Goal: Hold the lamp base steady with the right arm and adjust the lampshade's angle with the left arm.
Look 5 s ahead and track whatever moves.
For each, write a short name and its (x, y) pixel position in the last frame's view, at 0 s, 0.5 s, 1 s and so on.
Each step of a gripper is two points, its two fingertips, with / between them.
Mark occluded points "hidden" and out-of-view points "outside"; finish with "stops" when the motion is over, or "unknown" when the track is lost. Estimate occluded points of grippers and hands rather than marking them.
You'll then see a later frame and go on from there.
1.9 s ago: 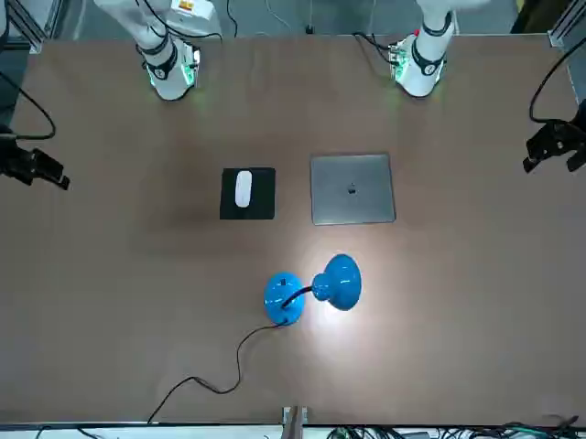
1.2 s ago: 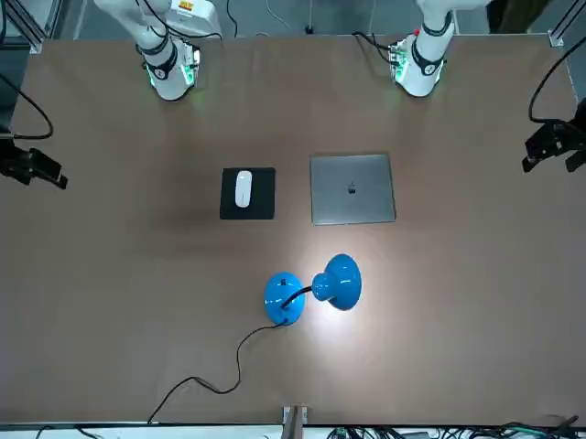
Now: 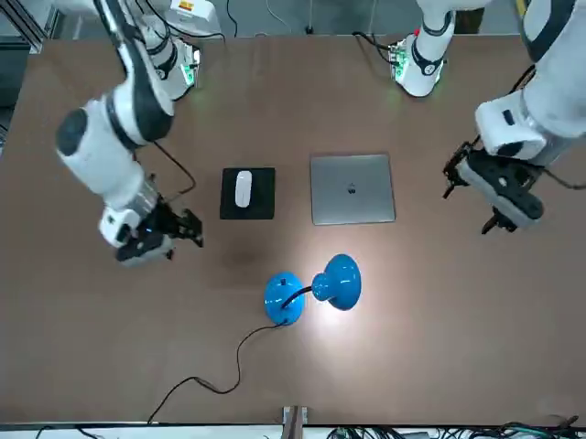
left gripper: (201, 246)/(169, 258) (258, 275)/(232, 293) (280, 283)/(256, 305) (289, 290)/(267, 314) (292, 295)/(273, 318) (293, 299)/(278, 319) (292, 302)/(281, 317) stops
right gripper: (444, 198)/(483, 233) (417, 211)/(445, 257) (386, 219)/(409, 267) (353, 223)/(365, 273) (343, 236)/(355, 286) (335, 247)/(346, 296) (328, 254)/(339, 304) (321, 260)/(333, 309) (317, 264)/(328, 311) (313, 267)/(325, 312) (310, 266)/(321, 312)

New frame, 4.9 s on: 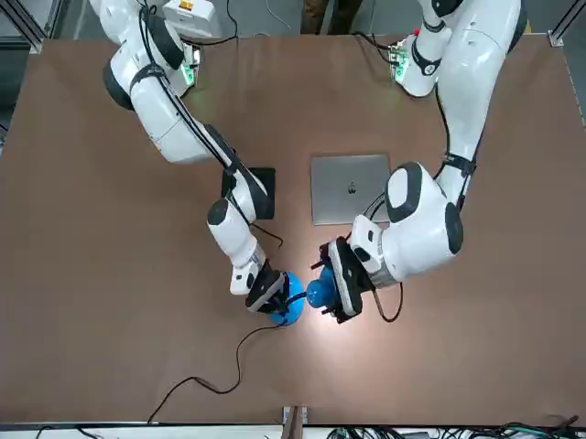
blue lampshade: (333, 287) (331, 285) (331, 284) (332, 283) (332, 282) (332, 279) (331, 276) (330, 273) (328, 269) (327, 265) (325, 262)
right gripper: (310, 267)/(322, 313) (307, 262)/(316, 309) (307, 267)/(314, 306) (308, 271)/(315, 306) (309, 274)/(316, 305) (309, 274)/(320, 304) (309, 274)/(323, 302) (308, 275)/(324, 300) (306, 275)/(324, 298) (305, 274)/(324, 295) (304, 273)/(324, 292)

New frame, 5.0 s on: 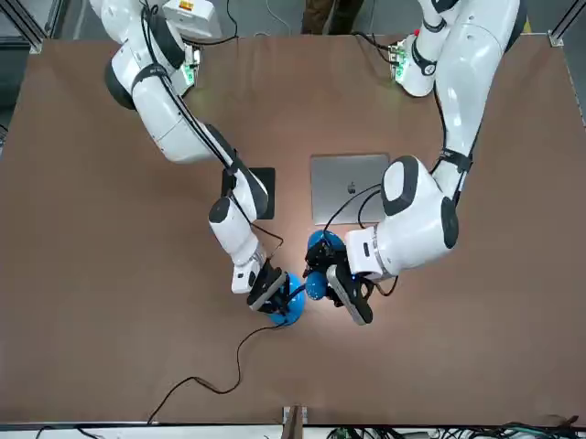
left gripper: (290, 305)/(284, 315) (290, 305)/(284, 315) (290, 305)/(284, 315) (290, 305)/(284, 315) (290, 305)/(284, 315) (291, 306)/(281, 319) (292, 306)/(279, 322) (293, 305)/(276, 324) (297, 303)/(275, 325) (289, 296)/(264, 318) (251, 272)/(224, 292)
right gripper: (304, 273)/(324, 292) (303, 273)/(324, 291) (301, 269)/(324, 292) (299, 266)/(323, 293) (297, 263)/(322, 294) (328, 246)/(353, 281) (403, 204)/(435, 235) (466, 187)/(506, 204) (500, 177)/(542, 183) (509, 171)/(552, 170) (511, 174)/(553, 171)

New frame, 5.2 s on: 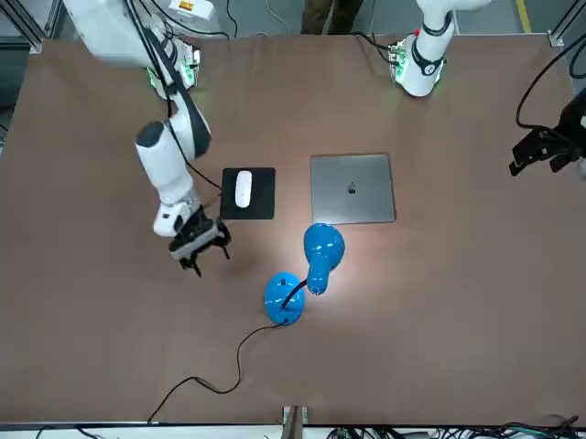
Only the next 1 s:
left gripper: (229, 259)/(201, 277) (190, 219)/(157, 230) (119, 198)/(84, 198)

